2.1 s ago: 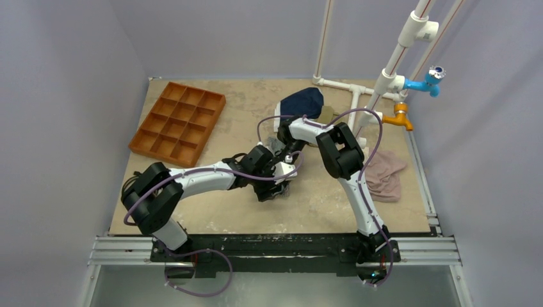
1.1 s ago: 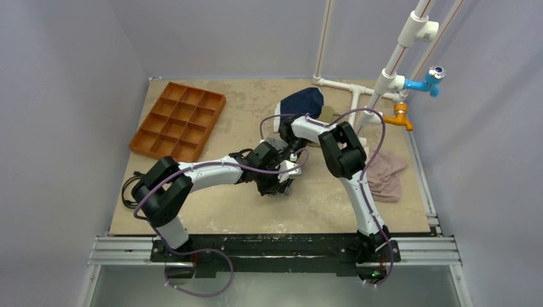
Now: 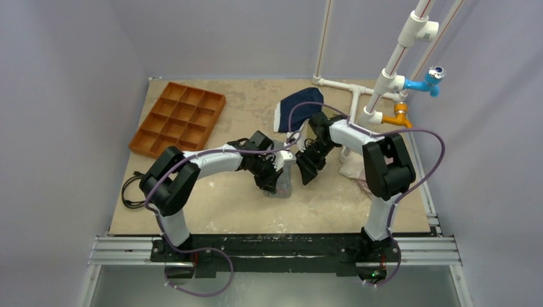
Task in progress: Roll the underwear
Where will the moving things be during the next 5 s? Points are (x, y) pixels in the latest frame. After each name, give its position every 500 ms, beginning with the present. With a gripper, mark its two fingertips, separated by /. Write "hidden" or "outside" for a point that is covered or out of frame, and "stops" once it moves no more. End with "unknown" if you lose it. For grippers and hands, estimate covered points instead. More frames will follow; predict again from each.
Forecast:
robot's left gripper: (275, 191)/(275, 192) (280, 191)/(280, 191) (281, 192)/(281, 192) (281, 191)/(281, 191) (281, 191)/(281, 191) (281, 191)/(281, 191) (276, 191)/(279, 190) (264, 185)/(269, 185) (238, 168)/(243, 168) (230, 177)/(235, 182) (255, 179)/(258, 193)
robot's right gripper: (303, 184)/(307, 178) (307, 188)/(311, 181) (299, 187)/(301, 175) (291, 202)/(291, 189) (288, 197)/(287, 185) (286, 194)/(286, 190) (283, 194)/(283, 194) (281, 199)/(281, 198) (280, 198)/(280, 198) stops

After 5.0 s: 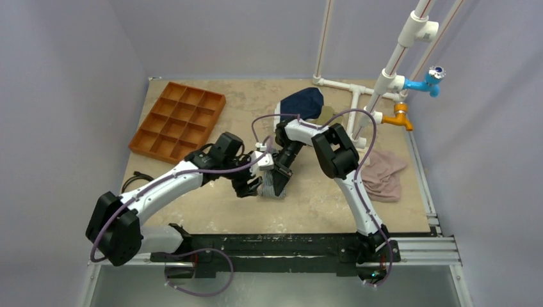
robot's left gripper: (254, 179)/(257, 193) (267, 181)/(270, 196) (270, 190)/(271, 196) (273, 194)/(273, 197) (277, 192)/(277, 195) (274, 191)/(275, 194) (275, 190)/(276, 192) (275, 189)/(276, 191) (273, 188)/(274, 189) (275, 188)/(276, 189) (274, 184)/(275, 184)
robot's right gripper: (276, 195)/(276, 195) (276, 195)/(277, 195) (277, 195)/(277, 195) (280, 194)/(280, 192) (289, 187)/(290, 182) (299, 185)/(301, 180) (303, 179)/(307, 173) (304, 179)/(309, 174) (306, 178)/(311, 173) (315, 185)/(320, 178) (303, 175)/(307, 163)

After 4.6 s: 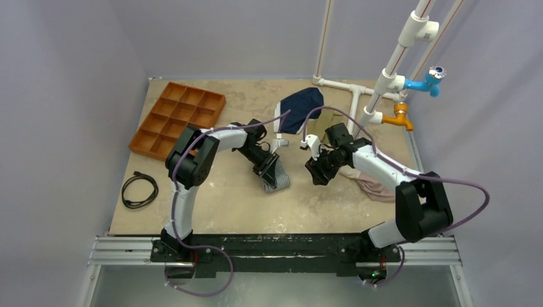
grey striped underwear: (275, 176) (273, 175) (272, 174) (271, 174) (269, 174) (268, 177) (266, 182) (264, 187) (260, 194) stops
robot's left gripper: (275, 187)/(276, 187) (274, 184)/(275, 183) (274, 184)/(275, 183) (274, 184)/(275, 183) (273, 183)/(274, 182) (268, 185)/(272, 183) (259, 179)/(264, 178) (239, 169)/(245, 169) (204, 167)/(212, 169) (187, 173)/(198, 178) (204, 173)/(212, 183)
robot's right gripper: (314, 183)/(318, 175) (295, 179)/(298, 165) (281, 191)/(281, 176) (279, 188)/(278, 175) (276, 181)/(276, 180) (276, 188)/(275, 186) (274, 197)/(274, 196) (272, 199)/(272, 198) (266, 204)/(265, 203) (262, 211)/(262, 210) (268, 206)/(268, 205)

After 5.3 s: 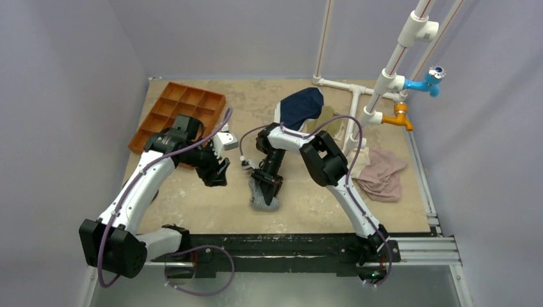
grey striped underwear: (264, 194) (266, 193) (267, 193) (269, 193) (270, 193) (273, 194) (277, 195) (285, 197) stops
robot's left gripper: (221, 172)/(227, 183) (249, 181)/(251, 195) (262, 194)/(264, 207) (260, 198)/(264, 211) (261, 196)/(265, 208) (263, 196)/(268, 208) (266, 202)/(268, 208) (275, 203)/(277, 210) (275, 196)/(278, 210) (277, 191)/(279, 205) (280, 197)/(281, 211)
robot's right gripper: (269, 204)/(270, 204) (270, 203)/(271, 203) (271, 204)/(271, 203) (273, 203)/(273, 203) (275, 203)/(275, 203) (276, 204)/(277, 203) (279, 204)/(279, 203) (288, 207)/(289, 207) stops

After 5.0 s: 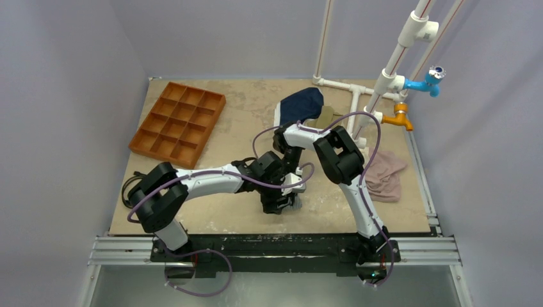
grey striped underwear: (288, 196) (288, 196) (290, 194) (293, 190) (291, 184) (290, 179) (292, 175) (295, 173) (297, 170) (297, 169) (289, 169)
robot's left gripper: (280, 198)/(281, 212) (281, 200)/(283, 210) (282, 202)/(283, 207) (286, 197)/(287, 201) (282, 191)/(283, 195) (282, 187)/(283, 190) (285, 183)/(286, 186) (288, 180)/(289, 182) (288, 179)/(289, 181) (289, 176)/(290, 178) (280, 179)/(282, 179)
robot's right gripper: (290, 205)/(291, 204) (290, 204)/(291, 204) (290, 204)/(291, 203) (292, 192)/(297, 188) (290, 181)/(295, 175) (289, 167)/(295, 160) (291, 160)/(299, 153) (300, 157)/(308, 149) (307, 155)/(316, 147) (313, 149)/(323, 140) (320, 146)/(331, 138)

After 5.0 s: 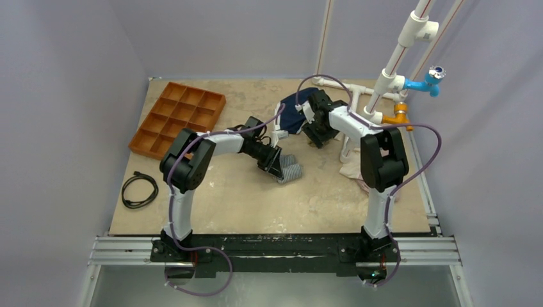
grey striped underwear: (288, 169) (288, 169) (286, 169) (285, 170) hidden hidden (276, 175) (274, 179) (268, 185) (261, 191) (261, 196)
robot's left gripper: (280, 179)/(282, 179) (280, 178)/(282, 179) (280, 179)/(282, 179) (278, 182)/(280, 181) (277, 184)/(278, 183) (276, 185)/(277, 184) (272, 186)/(276, 184) (263, 177)/(269, 173) (239, 157)/(245, 155) (209, 162)/(218, 163) (218, 174)/(225, 184)
robot's right gripper: (320, 146)/(331, 138) (316, 145)/(328, 136) (310, 164)/(319, 151) (291, 182)/(294, 164) (286, 187)/(287, 170) (285, 181)/(285, 179) (283, 186)/(283, 184) (280, 190)/(280, 188) (275, 194)/(275, 192) (267, 200)/(267, 199) (267, 204)/(268, 203)

